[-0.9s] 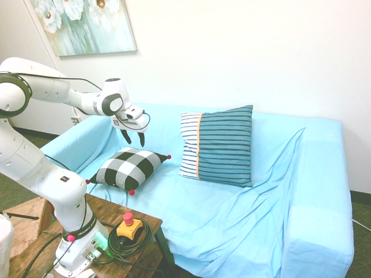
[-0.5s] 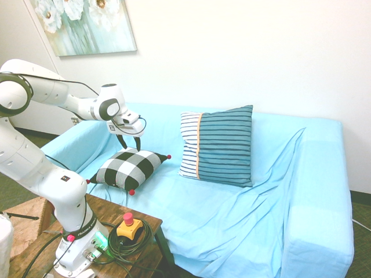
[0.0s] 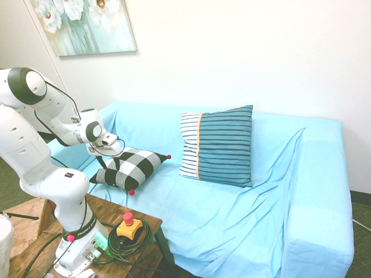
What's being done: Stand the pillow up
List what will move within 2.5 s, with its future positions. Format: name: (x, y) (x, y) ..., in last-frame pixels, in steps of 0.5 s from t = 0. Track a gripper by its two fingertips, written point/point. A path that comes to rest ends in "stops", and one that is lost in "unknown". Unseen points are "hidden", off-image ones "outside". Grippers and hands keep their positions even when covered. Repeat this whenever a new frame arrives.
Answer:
black and white checkered pillow: (128, 168) (128, 168) (128, 168) (129, 167) (135, 157) (143, 145)
gripper: (118, 169)/(107, 168) (111, 188)/(100, 186) (112, 199)/(101, 196) (116, 191)/(105, 188) (122, 169)/(112, 167) (134, 134)/(124, 133)

